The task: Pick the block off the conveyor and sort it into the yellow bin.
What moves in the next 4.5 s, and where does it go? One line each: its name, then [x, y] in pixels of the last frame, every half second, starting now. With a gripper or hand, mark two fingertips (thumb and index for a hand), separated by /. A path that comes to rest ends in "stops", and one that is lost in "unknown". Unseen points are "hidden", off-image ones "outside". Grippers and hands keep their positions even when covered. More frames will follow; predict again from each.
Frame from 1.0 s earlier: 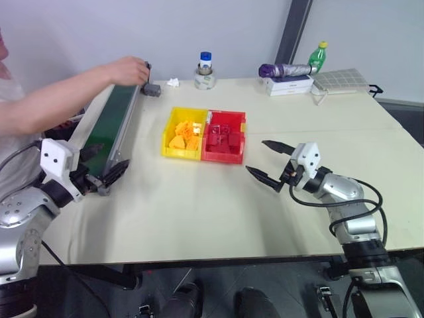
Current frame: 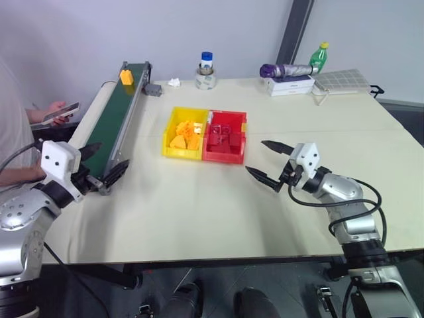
yellow-orange block: [127, 77] [127, 85] [124, 93] [118, 102] [112, 114] [105, 125] [100, 135] [149, 107] [184, 113] [172, 137]
left gripper: [102, 144]/[129, 160] [46, 167]/[86, 168] [47, 170]/[87, 168] [60, 164]/[96, 163] [72, 150]/[105, 150] [83, 137]/[114, 136] [91, 136]/[109, 136] [140, 107]/[158, 105] [172, 103]/[193, 103] [162, 99]/[185, 111]
hand on the left: [65, 103]/[72, 115] [68, 106]/[73, 117] [68, 105]/[74, 118] [68, 105]/[74, 118] [67, 105]/[72, 118] [65, 106]/[70, 118] [66, 106]/[70, 118] [72, 104]/[76, 117] [63, 107]/[67, 121] [50, 112]/[56, 125]
hand on the right: [55, 156]/[65, 159] [61, 149]/[70, 146] [61, 147]/[70, 143] [60, 147]/[69, 143] [58, 148]/[67, 143] [56, 149]/[66, 144] [56, 149]/[65, 144] [63, 146]/[72, 141] [54, 150]/[63, 145] [42, 156]/[52, 150]

